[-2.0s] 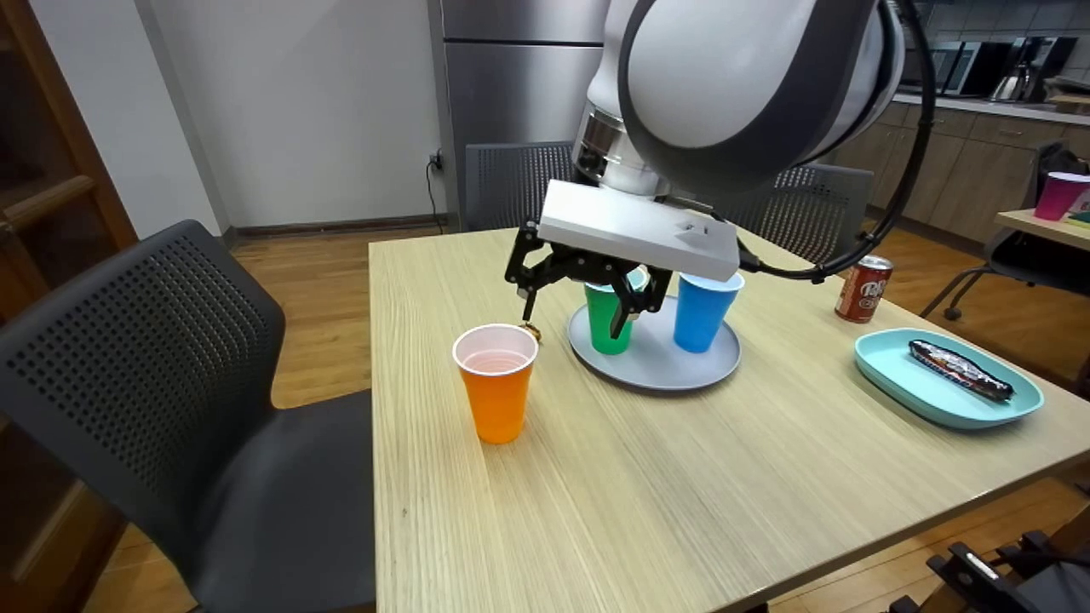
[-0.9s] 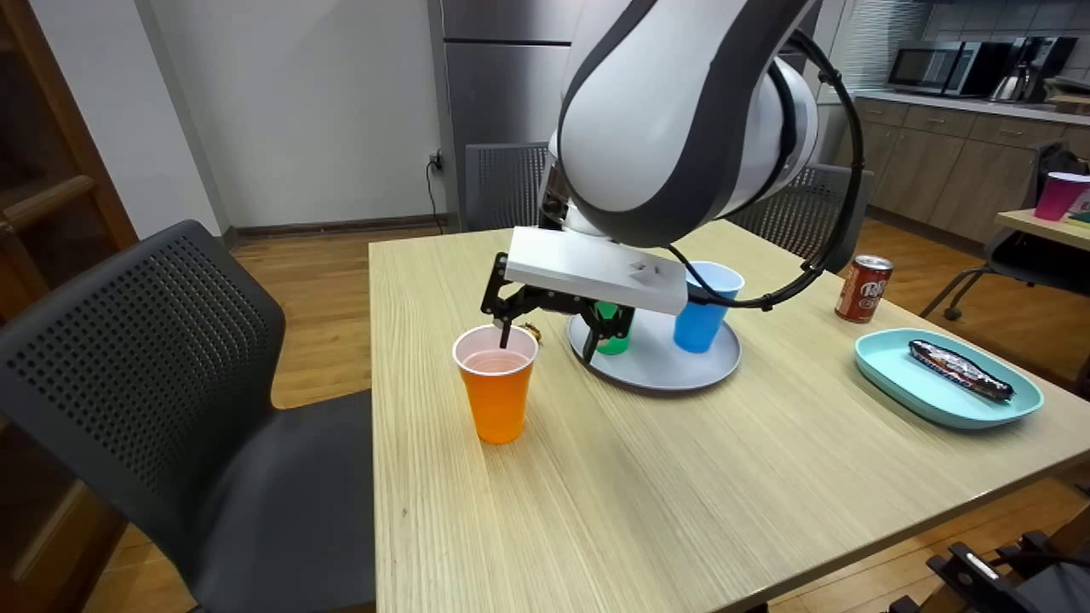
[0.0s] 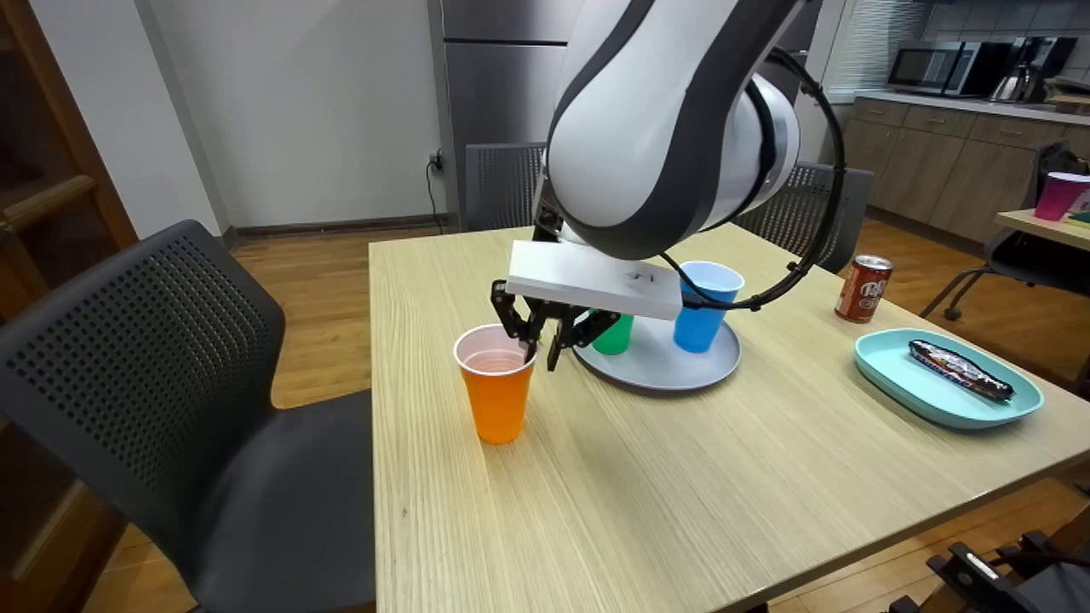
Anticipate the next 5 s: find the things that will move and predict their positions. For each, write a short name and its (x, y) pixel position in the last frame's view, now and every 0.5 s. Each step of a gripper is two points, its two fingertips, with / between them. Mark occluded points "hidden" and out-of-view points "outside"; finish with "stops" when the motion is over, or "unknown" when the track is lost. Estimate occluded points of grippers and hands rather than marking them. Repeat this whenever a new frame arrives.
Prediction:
orange plastic cup: (497, 385) (501, 383) (537, 359) (576, 332) (611, 319) (643, 318) (675, 317) (678, 319) (677, 321) stops
gripper: (550, 364)/(526, 362) (538, 363)/(534, 362) (536, 348)/(532, 348) (590, 316)/(586, 315) (661, 292)/(657, 292) (693, 295)/(689, 295) (709, 296)/(706, 296) (721, 300)/(717, 300) (719, 304)/(716, 304) (709, 305)/(706, 305) (710, 312)/(706, 311)

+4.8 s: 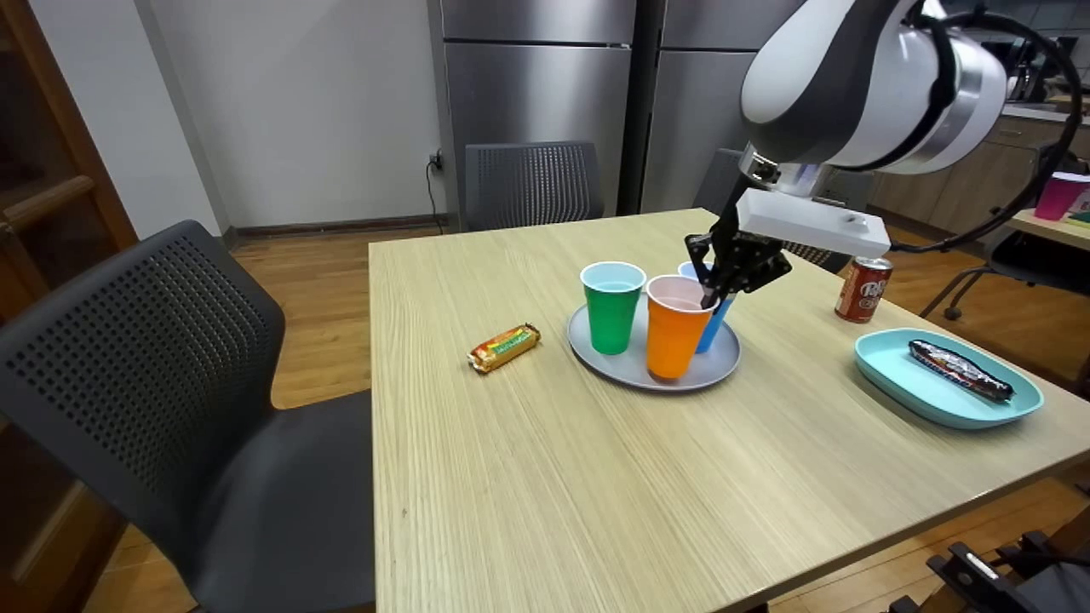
gripper: (710, 310)/(706, 309) (709, 314)/(706, 313) (716, 316)/(696, 313) (738, 308)/(684, 299) (751, 283)/(687, 274) (730, 248)/(663, 239) (700, 244)/(628, 232) (696, 246)/(623, 234) (688, 254)/(614, 240) (648, 280)/(572, 261) (598, 284)/(524, 264)

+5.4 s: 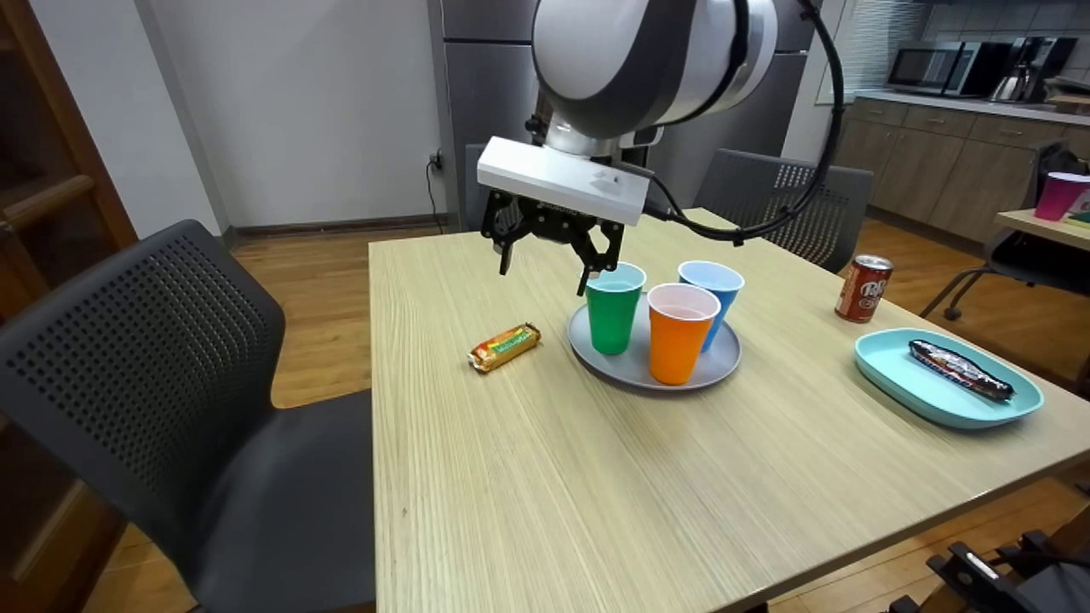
gripper: (577, 290)/(506, 273) (559, 299)/(495, 283) (549, 316)/(489, 300) (548, 332)/(489, 316) (548, 344)/(492, 327) (545, 349)/(492, 331) (543, 352)/(492, 334) stops

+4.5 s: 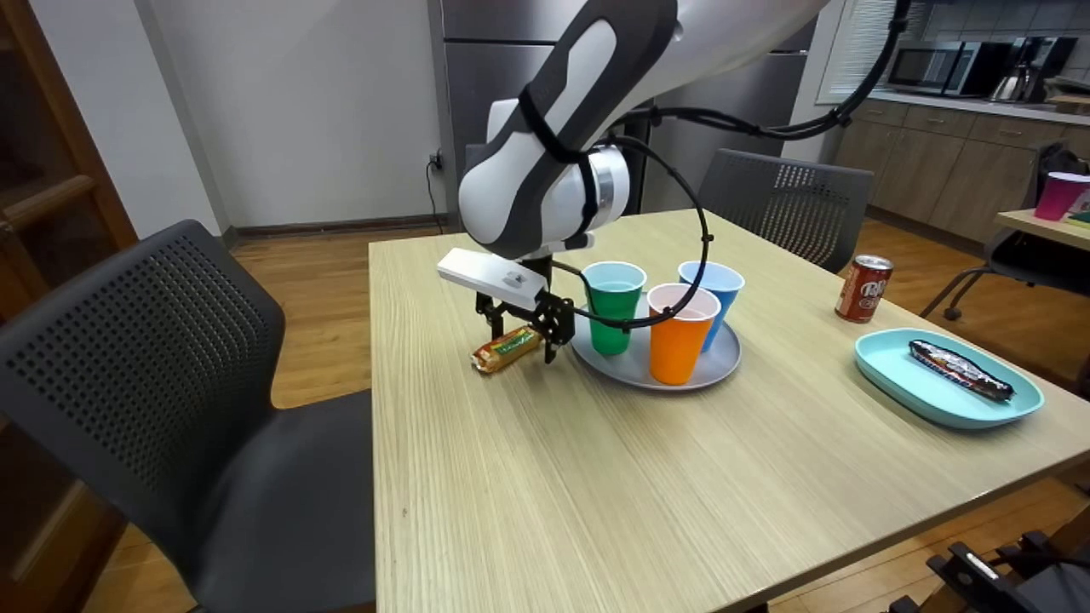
snack bar in orange and green wrapper: (508, 349) (508, 349) (509, 351) (496, 351) (496, 327) (520, 302) (545, 278) (600, 249) (663, 233) (728, 220) (795, 211)
gripper: (549, 358)/(499, 341) (544, 355)/(497, 339) (528, 352)/(505, 344) (517, 352)/(494, 344) (519, 327)/(494, 320) (535, 305)/(507, 299) (569, 278)/(537, 273) (622, 248)/(588, 242) (685, 232)/(651, 225) (749, 224)/(715, 216) (816, 213)/(782, 204)

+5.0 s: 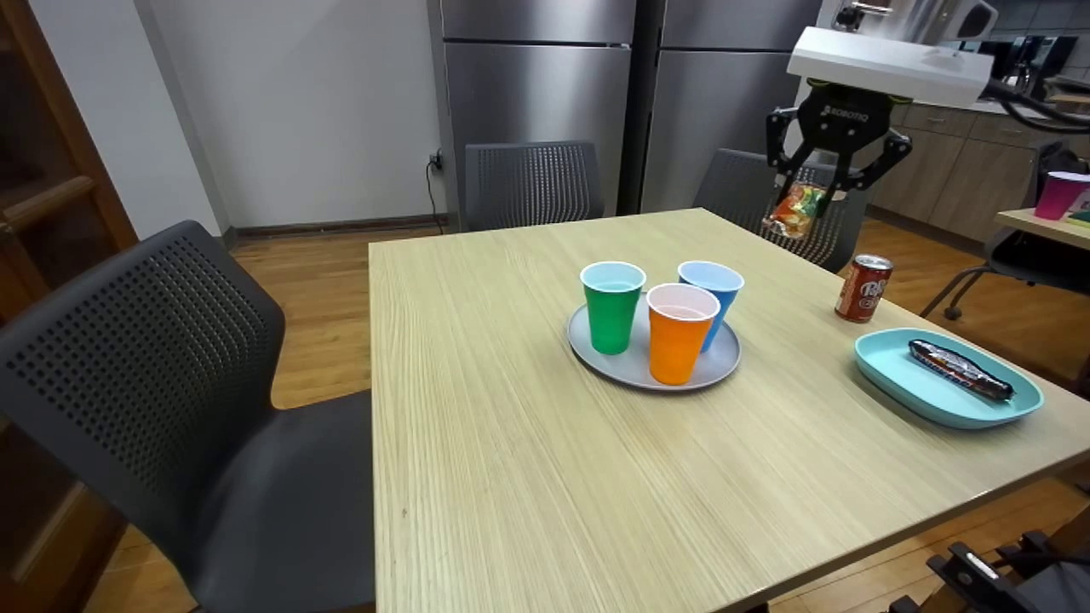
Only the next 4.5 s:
snack bar in orange and green wrapper: (795, 211) (867, 221) (909, 268) (941, 308) (957, 328) (950, 348) (931, 364) (924, 370) (918, 376) (915, 380)
gripper: (816, 213)/(782, 204) (885, 222)/(850, 215) (925, 269)/(889, 264) (953, 308)/(919, 306) (974, 326)/(942, 326) (960, 345)/(932, 349) (940, 357)/(914, 363) (950, 345)/(899, 355) (910, 321)/(844, 318) (919, 310)/(846, 301)

